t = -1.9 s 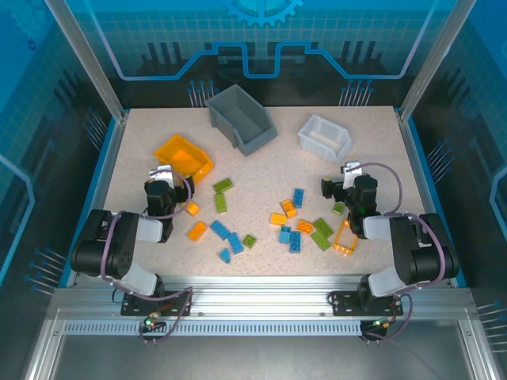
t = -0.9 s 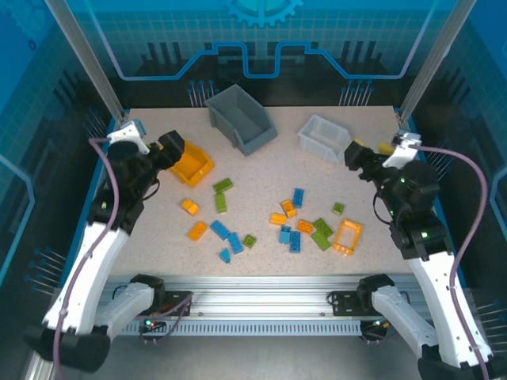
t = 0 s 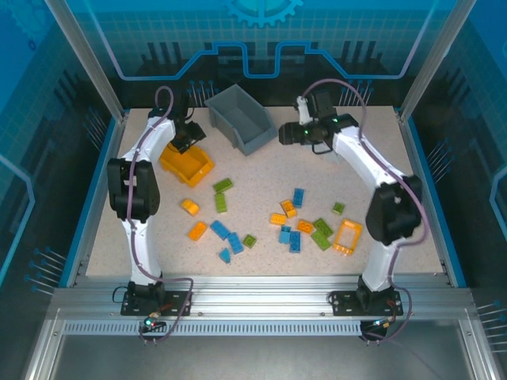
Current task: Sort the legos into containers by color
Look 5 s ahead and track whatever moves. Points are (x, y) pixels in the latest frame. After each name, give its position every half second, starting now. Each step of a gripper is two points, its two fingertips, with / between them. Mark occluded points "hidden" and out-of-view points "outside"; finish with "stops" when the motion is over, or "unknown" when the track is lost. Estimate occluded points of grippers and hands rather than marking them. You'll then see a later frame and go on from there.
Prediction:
orange bin: (184, 160) (184, 160) (196, 157) (209, 163) (213, 169) (212, 168) (211, 164) stops
gray bin: (242, 120) (242, 120) (242, 119) (253, 127) (264, 142) (266, 148) (264, 148) stops
translucent white bin: (325, 139) (325, 139) (325, 139) (325, 139) (325, 139) (325, 139) (325, 139) (325, 139) (318, 148) (311, 168) (312, 168)
long green brick: (223, 185) (223, 185) (223, 185) (224, 190) (224, 196) (224, 197) (224, 197) (224, 197) hidden hidden hidden
robot's left gripper: (188, 148)/(200, 140) (188, 154)/(199, 147) (204, 152)/(208, 150) (225, 165)/(228, 163) (228, 173)/(232, 171) (225, 161)/(228, 160) (218, 162)/(230, 157) (234, 179)/(248, 176) (228, 191)/(241, 188) (225, 192)/(239, 189) (240, 206)/(255, 205)
robot's right gripper: (283, 137)/(301, 136) (264, 127)/(278, 125) (265, 127)/(273, 125) (273, 137)/(275, 137) (291, 165)/(293, 164) (283, 166)/(285, 165) (290, 157)/(304, 156) (337, 133)/(345, 136) (325, 154)/(330, 155) (315, 167)/(323, 169) (319, 153)/(334, 150)

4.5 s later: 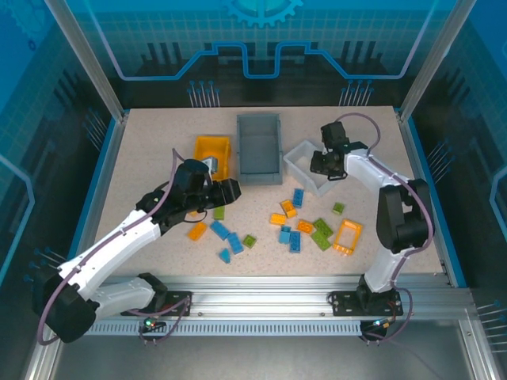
translucent white bin: (311, 168) (312, 168) (313, 163) (320, 161) (320, 160) (318, 158) stops
long green brick: (219, 210) hidden hidden hidden hidden hidden hidden (219, 210) (216, 203) (213, 171) (213, 166)
robot's left gripper: (225, 192)/(239, 189) (241, 206)/(256, 205) (261, 224)/(275, 227) (258, 222)/(273, 224) (242, 221)/(258, 222) (213, 220)/(232, 218) (205, 214)/(226, 210) (213, 213)/(229, 213) (217, 205)/(225, 205) (207, 162)/(215, 161) (206, 167)/(220, 166)
robot's right gripper: (315, 167)/(323, 169) (319, 153)/(334, 150) (322, 157)/(328, 156) (336, 159)/(338, 159) (328, 157)/(333, 158) (330, 141)/(345, 144) (273, 211)/(293, 205) (271, 233)/(290, 227) (272, 230)/(292, 225) (272, 224)/(292, 218) (281, 220)/(302, 217)

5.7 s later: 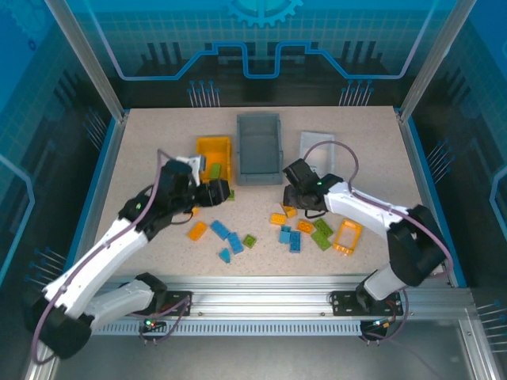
long blue brick: hidden (298, 198) (302, 192) (316, 165) (311, 169) (311, 169) (311, 169) hidden hidden hidden hidden
orange window frame piece: (347, 237) (347, 237) (347, 237) (347, 237) (347, 237) (345, 231) (340, 216) (266, 166) (256, 155) (253, 158) (253, 160)
robot's left gripper: (210, 188)/(228, 186) (206, 215)/(220, 212) (208, 214)/(222, 211) (223, 203)/(237, 200) (237, 208)/(251, 207) (266, 232)/(281, 235) (257, 222)/(273, 224) (196, 192)/(216, 189) (190, 203)/(210, 199) (196, 217)/(216, 213) (204, 211)/(231, 207)
robot's right gripper: (291, 198)/(308, 200) (292, 195)/(305, 197) (301, 189)/(307, 190) (315, 164)/(323, 166) (331, 171)/(346, 177) (352, 236)/(362, 243) (353, 225)/(353, 225) (270, 164)/(270, 164) (265, 154)/(266, 154) (258, 159)/(265, 159) (254, 152)/(275, 151)

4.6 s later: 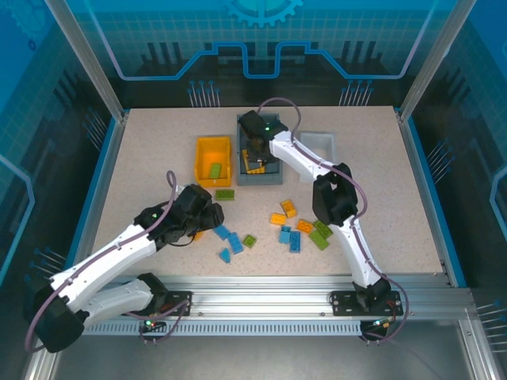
long green brick: (225, 195) hidden hidden (224, 195) (218, 184) (214, 161) (216, 155) stops
robot's left gripper: (197, 219)/(217, 214) (207, 209)/(234, 206) (211, 200)/(237, 198) (218, 195)/(234, 194) (208, 187)/(226, 186) (203, 158)/(219, 154) (206, 157)/(222, 153) (203, 148)/(221, 142) (201, 179)/(217, 174) (204, 224)/(219, 219) (164, 231)/(179, 223)
robot's right gripper: (256, 157)/(266, 157) (253, 170)/(276, 166) (262, 214)/(286, 207) (266, 214)/(289, 209) (263, 212)/(287, 206) (247, 206)/(271, 199) (246, 206)/(270, 199) (246, 206)/(270, 199) (261, 213)/(281, 207) (272, 235)/(290, 228) (217, 242)/(233, 229)

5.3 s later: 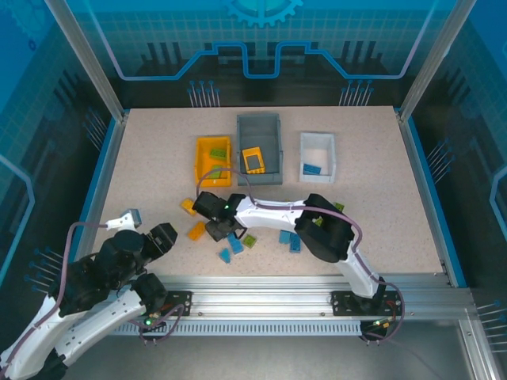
long blue brick: (219, 230) (231, 219) (301, 169) (315, 160) stops
rounded orange brick: (189, 207) (189, 207) hidden hidden hidden (195, 202) (221, 178) (248, 154) hidden hidden (252, 156)
robot's left gripper: (159, 236)/(173, 227) (182, 225)/(197, 218) (252, 190)/(270, 188) (269, 185)/(288, 185) (190, 202)/(208, 192) (180, 216)/(196, 201) (193, 203)/(197, 200) (248, 155)/(254, 153) (254, 165)/(262, 164) (251, 157)/(265, 156) (249, 194)/(264, 193)
robot's right gripper: (216, 232)/(227, 223) (232, 216)/(239, 211) (316, 160)/(323, 160) (310, 154)/(323, 156) (286, 154)/(300, 153) (270, 205)/(275, 203) (274, 207)/(280, 205) (307, 192)/(314, 193) (308, 194)/(316, 195) (315, 201)/(327, 203) (329, 208)/(343, 212)

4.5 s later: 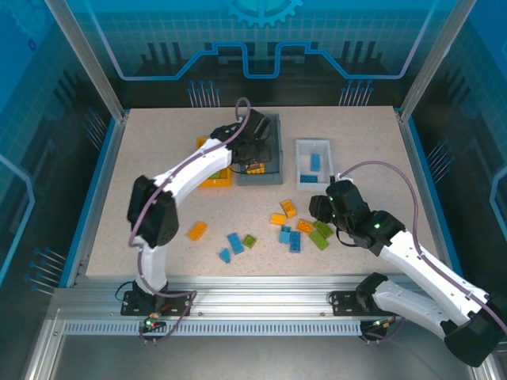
long blue brick: (295, 241) (295, 241) hidden (295, 241) (309, 223) (309, 199) (305, 173) (304, 162) stops
small square green brick: (250, 241) (250, 241) (250, 241) (250, 241) (250, 241) (250, 241) (250, 241) (250, 241) (250, 241) (243, 223) (231, 193)
robot's left gripper: (251, 157)/(265, 155) (249, 195)/(264, 194) (220, 223)/(234, 221) (219, 225)/(233, 223) (228, 220)/(241, 219) (268, 196)/(283, 197) (267, 201)/(282, 202) (249, 226)/(267, 233) (243, 233)/(260, 241) (248, 240)/(257, 245) (236, 195)/(245, 196)
robot's right gripper: (315, 201)/(327, 203) (328, 208)/(343, 212) (291, 240)/(308, 238) (291, 245)/(302, 244) (303, 230)/(311, 230) (310, 172)/(317, 173) (304, 160)/(318, 164) (290, 213)/(304, 210) (292, 250)/(306, 243) (287, 249)/(302, 243) (284, 242)/(298, 237)

